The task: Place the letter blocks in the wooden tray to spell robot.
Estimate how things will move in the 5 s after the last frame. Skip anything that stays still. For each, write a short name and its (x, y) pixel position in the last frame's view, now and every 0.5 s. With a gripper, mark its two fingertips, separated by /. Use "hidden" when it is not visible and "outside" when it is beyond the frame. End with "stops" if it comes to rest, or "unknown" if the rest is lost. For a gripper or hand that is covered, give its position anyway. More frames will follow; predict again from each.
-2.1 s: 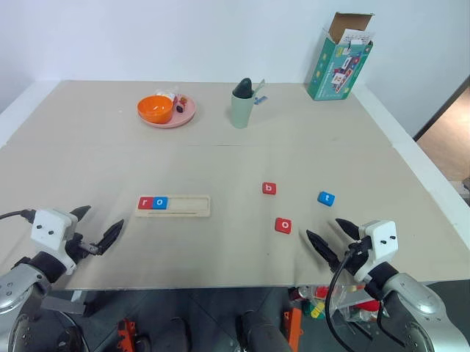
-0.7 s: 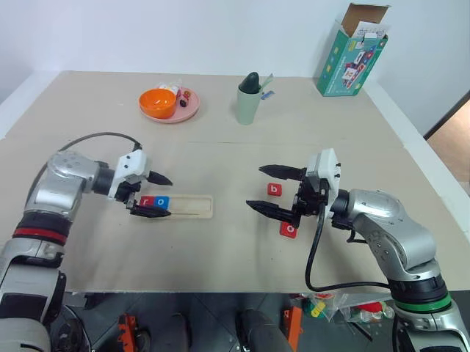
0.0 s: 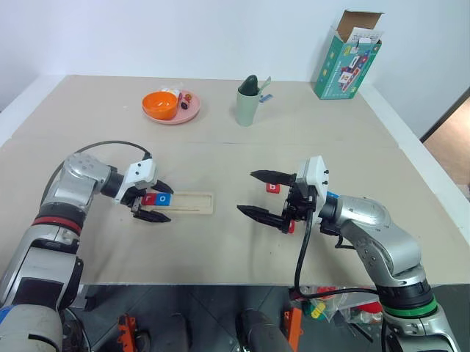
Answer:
wooden tray: (175, 203) (176, 203) (182, 204) (201, 206) (222, 208) (229, 209) stops
red letter r block: (148, 199) (149, 200) (154, 201) (174, 201) (195, 201) (201, 204) stops
blue letter o block: (163, 199) (163, 200) (168, 201) (187, 202) (209, 203) (215, 205) stops
left gripper: (174, 193)/(172, 220) (173, 192)/(171, 217) (178, 192)/(176, 216) (197, 193)/(194, 217) (219, 194)/(215, 219) (223, 195)/(222, 221) (219, 195)/(221, 223) (209, 187)/(224, 217) (203, 179)/(225, 207) (209, 183)/(232, 211) (211, 183)/(234, 211)
right gripper: (236, 206)/(250, 174) (237, 210)/(251, 179) (239, 214)/(252, 182) (239, 213)/(252, 181) (237, 211)/(251, 179) (237, 209)/(252, 178) (243, 197)/(260, 172) (252, 189)/(272, 176) (255, 186)/(276, 175) (256, 186)/(273, 168) (256, 189)/(272, 172)

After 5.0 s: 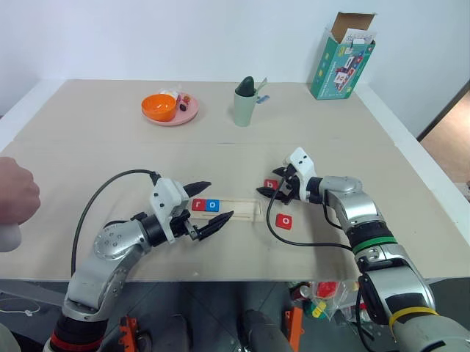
red letter b block: (271, 185) (271, 185) (271, 185) (268, 185) (266, 185) (273, 185) (283, 194) (286, 200) stops
left gripper: (211, 183)/(234, 211) (216, 186)/(238, 215) (220, 188)/(242, 219) (221, 192)/(240, 224) (221, 195)/(240, 228) (221, 197)/(242, 229) (224, 200)/(244, 233) (225, 202)/(244, 235) (224, 202)/(243, 235) (224, 203)/(242, 236) (222, 206)/(240, 239)
right gripper: (256, 189)/(272, 172) (258, 185)/(284, 174) (264, 180)/(307, 178) (259, 184)/(300, 182) (258, 184)/(283, 183) (266, 185)/(281, 183) (277, 194)/(291, 192) (277, 194)/(300, 190) (271, 183)/(307, 178) (270, 184)/(300, 168) (275, 199)/(292, 177)

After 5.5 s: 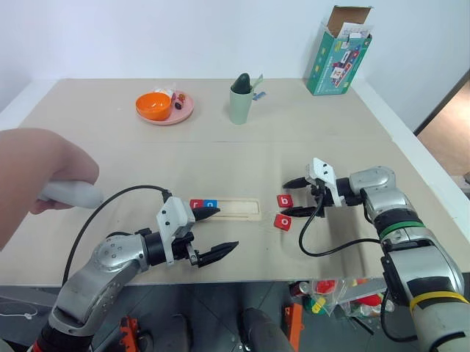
wooden tray: (223, 209) (223, 209) (221, 210) (224, 210) (222, 210) (222, 210) (222, 210) (222, 210) (222, 210) (222, 213) (221, 219)
red letter b block: (285, 201) (282, 195) (262, 186) (233, 205) (224, 205) (223, 203) (224, 203) (224, 204) (224, 204) (223, 208) (223, 213)
left gripper: (220, 210)/(239, 242) (216, 209)/(235, 240) (198, 210)/(220, 237) (187, 204)/(210, 229) (189, 206)/(213, 232) (190, 207)/(214, 232) (190, 207)/(214, 232) (191, 208)/(215, 232) (192, 208)/(216, 233) (194, 207)/(217, 233) (196, 206)/(218, 232)
right gripper: (280, 213)/(283, 186) (275, 201)/(278, 187) (255, 192)/(258, 178) (226, 212)/(228, 198) (217, 213)/(219, 197) (215, 211)/(217, 196) (216, 210)/(218, 195) (217, 211)/(219, 196) (217, 211)/(219, 196) (215, 213)/(218, 193) (214, 216)/(217, 188)

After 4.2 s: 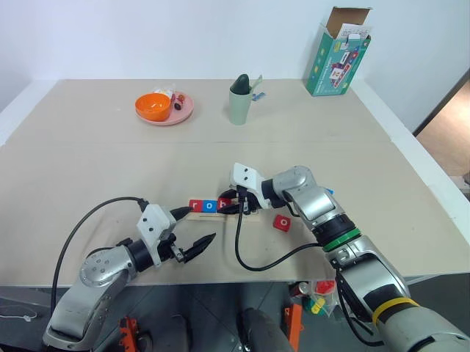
red letter o block: (282, 223) (282, 223) (282, 223) (283, 222) (282, 222) (281, 221) (281, 219) (257, 214) (239, 213) (237, 215) (234, 216)
left gripper: (192, 208)/(216, 233) (195, 207)/(217, 232) (196, 206)/(219, 233) (209, 213)/(226, 246) (220, 218)/(232, 256) (220, 220)/(233, 257) (218, 221)/(232, 256) (209, 215)/(226, 248) (202, 210)/(220, 241) stops
right gripper: (217, 211)/(219, 197) (214, 215)/(217, 191) (215, 216)/(218, 186) (245, 216)/(257, 189) (274, 224)/(288, 198) (277, 232)/(287, 205) (275, 228)/(282, 209) (252, 221)/(256, 206) (233, 221)/(236, 205) (231, 222)/(234, 206) (228, 227)/(232, 203)

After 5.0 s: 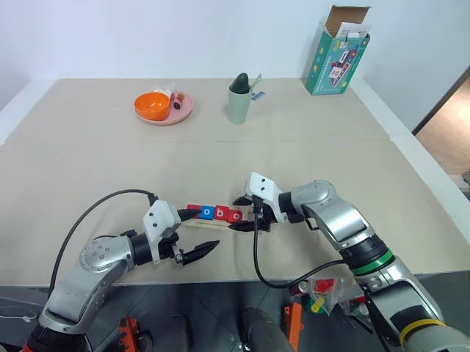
blue letter t block: hidden hidden (325, 193) hidden (321, 192) (308, 202) (293, 213) (281, 219) (278, 222) stops
left gripper: (201, 211)/(220, 241) (212, 219)/(226, 253) (221, 222)/(232, 260) (223, 218)/(235, 257) (223, 214)/(237, 252) (222, 217)/(235, 255) (220, 221)/(233, 258) (219, 222)/(231, 259) stops
right gripper: (228, 227)/(232, 203) (277, 186)/(306, 170) (304, 167)/(350, 160) (303, 181)/(349, 179) (308, 191)/(337, 189) (301, 204)/(316, 199) (288, 216)/(301, 208) (273, 219)/(300, 205) (273, 222)/(291, 198) (275, 227)/(280, 202) (272, 229)/(276, 210)

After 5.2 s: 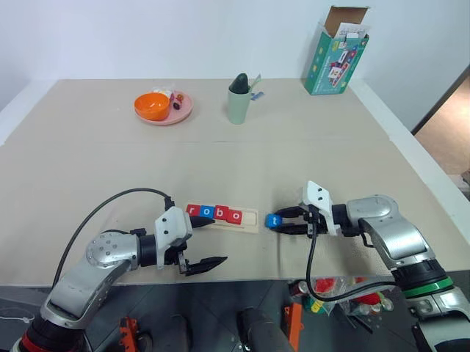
blue letter t block: (273, 221) (251, 220) (253, 220) (251, 219) (250, 218) (250, 217) stops
right gripper: (270, 229)/(275, 213) (248, 228)/(250, 212) (250, 228)/(252, 212) (247, 227)/(249, 211) (246, 225)/(249, 208) (245, 227)/(250, 200) (244, 218)/(249, 196) (244, 221)/(247, 208) (244, 223)/(245, 220) (244, 224)/(246, 221) (247, 221)/(249, 219)

